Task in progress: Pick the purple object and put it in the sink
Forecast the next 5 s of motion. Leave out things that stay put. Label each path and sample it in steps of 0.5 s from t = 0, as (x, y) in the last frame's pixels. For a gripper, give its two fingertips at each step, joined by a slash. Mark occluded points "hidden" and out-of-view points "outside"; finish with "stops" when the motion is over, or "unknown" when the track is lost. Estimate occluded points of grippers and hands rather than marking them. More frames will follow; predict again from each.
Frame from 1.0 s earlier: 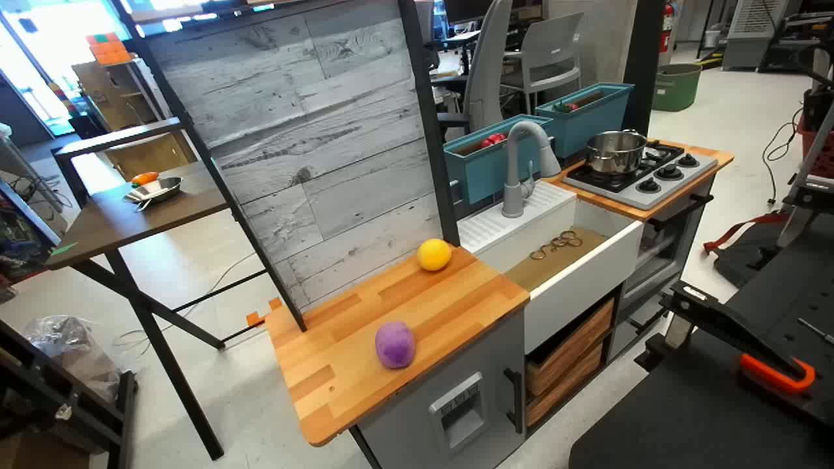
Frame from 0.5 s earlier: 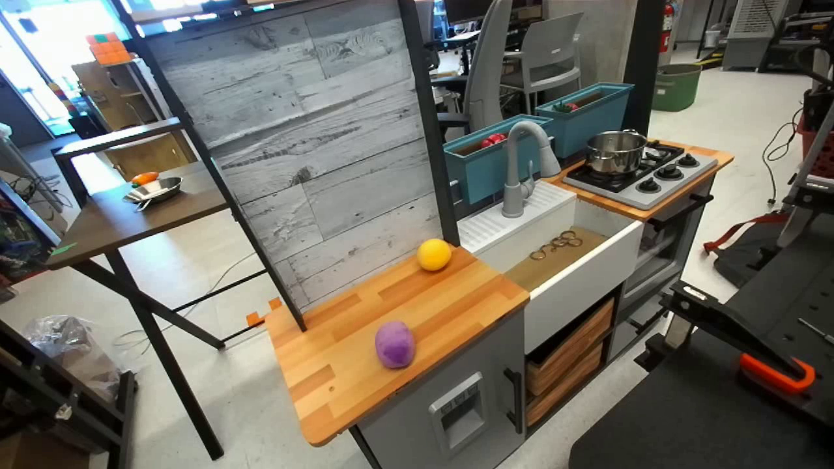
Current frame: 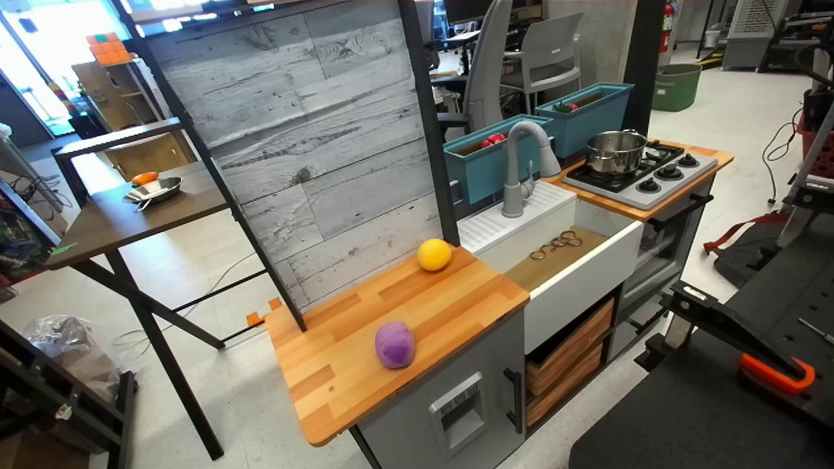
purple plush ball: (395, 345) (395, 345) (395, 345) (395, 345) (395, 345) (395, 345) hidden hidden hidden (465, 259) (532, 240)
gripper: outside outside (606, 147)/(493, 173) (502, 231)/(425, 236) (434, 275)/(371, 268) (417, 311)/(361, 303) (414, 342)/(362, 331) (403, 352)/(377, 345) (410, 321)/(399, 319) (477, 265)/(467, 263) (552, 246)/(542, 245)

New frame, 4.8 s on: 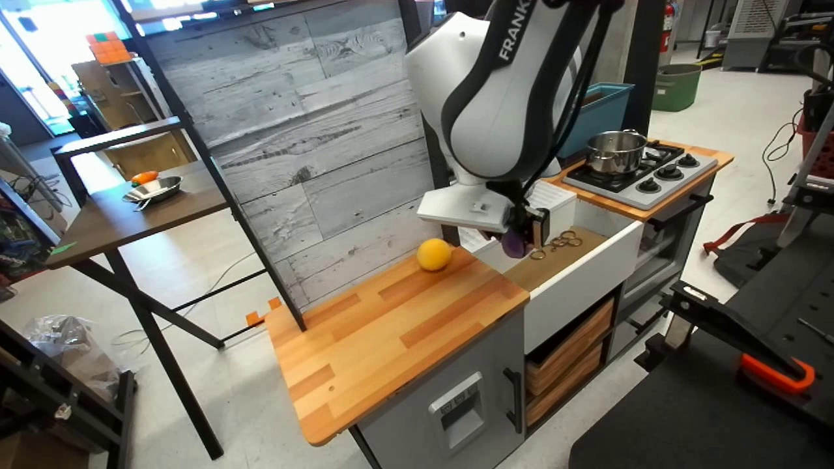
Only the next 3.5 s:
purple plush ball: (516, 242) (556, 236) (563, 249) (558, 256) (549, 260) (532, 269) (517, 276) (513, 275)
gripper: (528, 252)/(518, 250) (571, 245)/(561, 244) (582, 260)/(572, 258) (572, 265)/(564, 263) (564, 268)/(556, 266) (555, 276)/(539, 271) (539, 277)/(507, 266) (515, 261)/(482, 251)

